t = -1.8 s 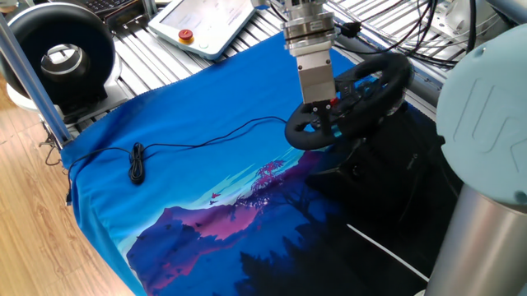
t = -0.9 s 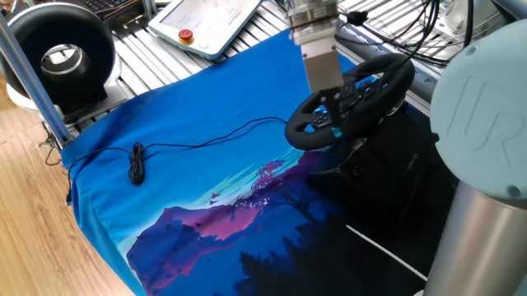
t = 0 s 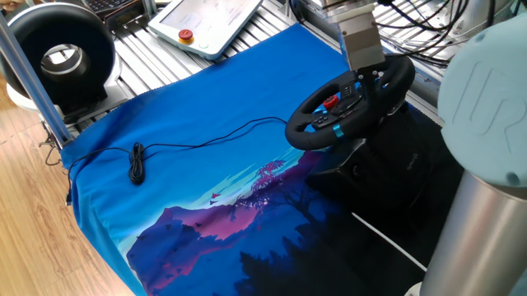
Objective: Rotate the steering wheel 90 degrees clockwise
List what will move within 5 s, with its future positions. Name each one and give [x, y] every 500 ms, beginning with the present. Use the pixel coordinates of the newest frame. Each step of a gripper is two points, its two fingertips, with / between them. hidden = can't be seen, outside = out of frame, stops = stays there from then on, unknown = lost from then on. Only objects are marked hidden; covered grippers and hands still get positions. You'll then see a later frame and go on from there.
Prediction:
gripper: [375, 108]/[371, 103] [379, 106]/[375, 102] [382, 105]/[378, 101] [379, 103]/[370, 99] [374, 99]/[368, 95] [383, 97]/[377, 94] [394, 99]/[382, 95] [397, 104]/[388, 101] [396, 108]/[391, 106] [388, 110]/[387, 109] [377, 114]/[376, 113]

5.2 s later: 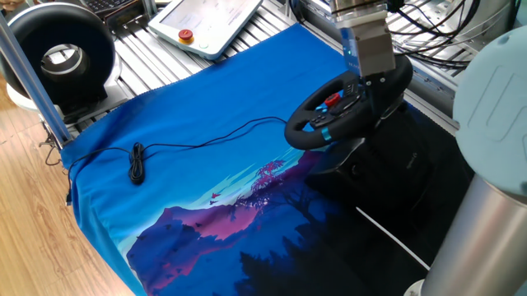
gripper: [374, 114]/[373, 113] [368, 112]/[368, 112] [355, 120]/[354, 119] [345, 128]/[345, 127] [342, 127]/[342, 126] [346, 116]/[346, 113] [356, 108]/[355, 105] [374, 99]/[372, 97] [388, 99]/[382, 95] [388, 100]/[381, 96] [380, 100]/[374, 96]

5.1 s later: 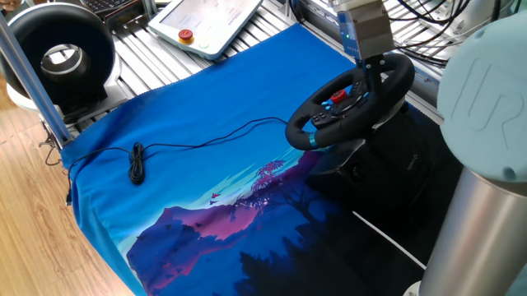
gripper: [378, 99]/[372, 95] [375, 102]/[369, 97] [379, 102]/[373, 98] [379, 105]/[373, 102] [381, 112]/[370, 106] [380, 119]/[372, 114] [383, 121]/[376, 117] [379, 122]/[376, 119] [368, 127]/[367, 126] [358, 131]/[358, 130] [356, 132]/[356, 131]

